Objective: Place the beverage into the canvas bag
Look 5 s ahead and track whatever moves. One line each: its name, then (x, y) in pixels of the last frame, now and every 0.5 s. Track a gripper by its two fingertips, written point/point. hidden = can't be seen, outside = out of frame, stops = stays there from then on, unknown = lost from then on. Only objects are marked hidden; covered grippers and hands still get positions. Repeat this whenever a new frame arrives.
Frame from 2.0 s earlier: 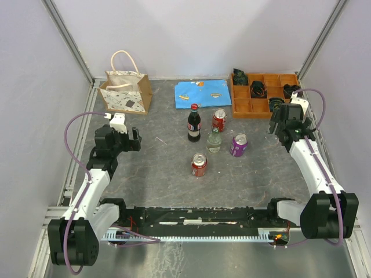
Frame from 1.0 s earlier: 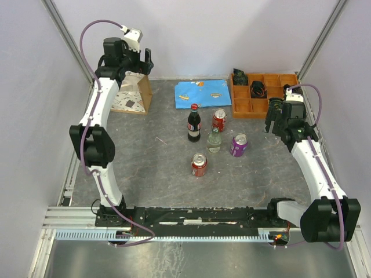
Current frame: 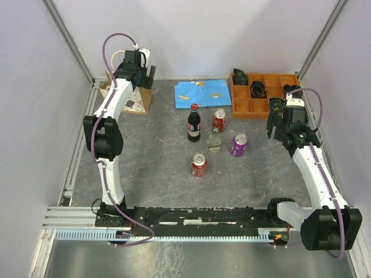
canvas bag: (126, 93) (126, 94) (133, 106) (146, 128) (156, 151) (163, 156) stops
robot's left gripper: (131, 80)/(148, 84) (145, 95)/(146, 96) (148, 114)/(148, 115) (147, 149)/(147, 149) (150, 172)/(150, 172) (157, 177)/(157, 177) (158, 176)/(158, 177) (160, 169)/(156, 188) (170, 130)/(176, 148) (186, 101)/(197, 114) (186, 103)/(198, 115)

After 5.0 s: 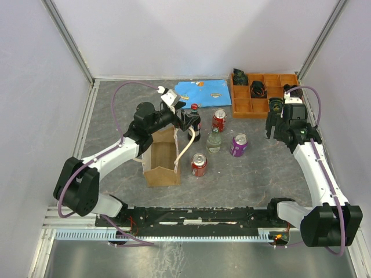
cola bottle: (194, 124) (194, 124) (194, 123) (195, 121) (198, 105) (182, 100) (168, 109) (163, 130) (164, 139) (168, 136) (168, 139)
robot's left gripper: (186, 104)/(198, 115) (188, 103)/(200, 114) (196, 106)/(200, 111) (197, 105)/(201, 109) (201, 88)/(205, 92) (185, 78)/(191, 83) (163, 85)/(170, 90) (164, 109)/(169, 113) (166, 124)/(171, 128) (168, 118)/(173, 122) (168, 121)/(173, 124)
robot's right gripper: (269, 133)/(291, 135) (269, 132)/(290, 134) (269, 132)/(290, 134) (269, 132)/(290, 134) (268, 131)/(290, 134) (266, 133)/(287, 137) (263, 133)/(283, 136) (262, 132)/(282, 135) stops

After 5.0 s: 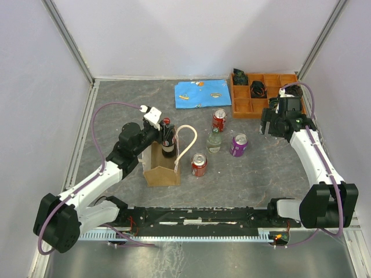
clear glass bottle: (214, 141) (214, 141) (214, 141) (214, 141) (214, 141) (214, 141) (214, 141) (214, 140) (215, 140) (220, 132) (200, 107)
robot's left gripper: (168, 121)/(173, 124) (168, 118)/(173, 121) (161, 111)/(177, 120) (164, 85)/(182, 99) (215, 109)/(223, 127) (216, 120)/(225, 137) (214, 122)/(224, 137) (218, 127)/(223, 134) (220, 127)/(224, 132) (225, 119)/(229, 124) (223, 90)/(227, 94)

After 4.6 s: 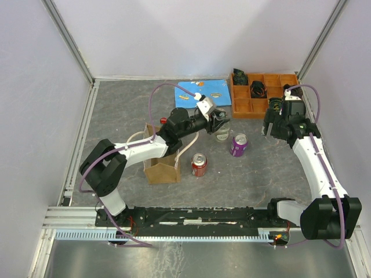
clear glass bottle: (222, 127) (190, 99) (163, 89) (147, 114) (147, 131) (152, 139) (157, 147) stops
robot's left gripper: (227, 113)/(230, 118) (210, 77)/(215, 81) (153, 61)/(159, 63) (140, 92)/(147, 93) (143, 111)/(149, 113) (149, 123)/(154, 125) (155, 128)/(160, 130) (157, 135)/(162, 138) (155, 137)/(161, 140) stops
robot's right gripper: (265, 131)/(285, 135) (264, 132)/(284, 136) (261, 135)/(281, 139) (259, 137)/(279, 141) (258, 137)/(278, 141) (258, 137)/(278, 141) (258, 135)/(278, 139) (258, 134)/(277, 137) stops

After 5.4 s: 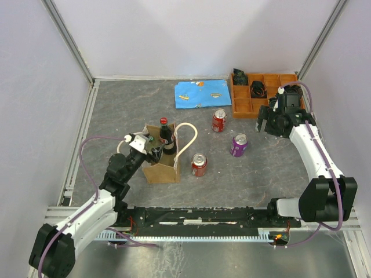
red soda can: (199, 165) (199, 165) (199, 165) (199, 165) (199, 165) (202, 159) (208, 127) (167, 132) (165, 145) (168, 150) (169, 154)
robot's left gripper: (150, 134)/(165, 143) (156, 110)/(170, 124) (212, 137)/(208, 157) (207, 156)/(200, 174) (203, 157)/(197, 174) (207, 153)/(204, 167) (179, 89)/(188, 105) (156, 123)/(165, 137) (159, 137)/(167, 149) (162, 142)/(171, 153) (164, 144)/(173, 155)
robot's right gripper: (255, 130)/(275, 134) (255, 129)/(274, 133) (258, 126)/(277, 132) (263, 130)/(282, 137) (265, 131)/(284, 139) (264, 132)/(283, 139) (262, 136)/(281, 143) stops

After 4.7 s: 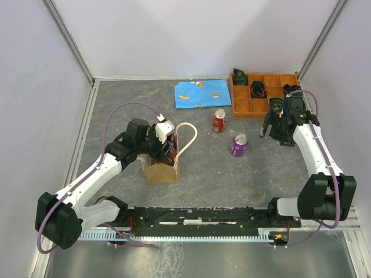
robot's left gripper: (163, 143)/(171, 154) (165, 145)/(173, 156) (162, 152)/(170, 163) (166, 147)/(174, 158) (169, 148)/(177, 159) (164, 151)/(172, 163) (167, 148)/(175, 160) (165, 146)/(174, 157) (164, 139)/(176, 154) (164, 132)/(177, 147) (163, 129)/(174, 149)
robot's right gripper: (261, 136)/(280, 143) (261, 136)/(280, 143) (261, 137)/(280, 144) (261, 137)/(280, 144) (261, 137)/(280, 144) (261, 138)/(280, 145) (261, 138)/(280, 145) (261, 139)/(280, 146) (260, 140)/(279, 147) (260, 134)/(279, 141) (252, 100)/(270, 104)

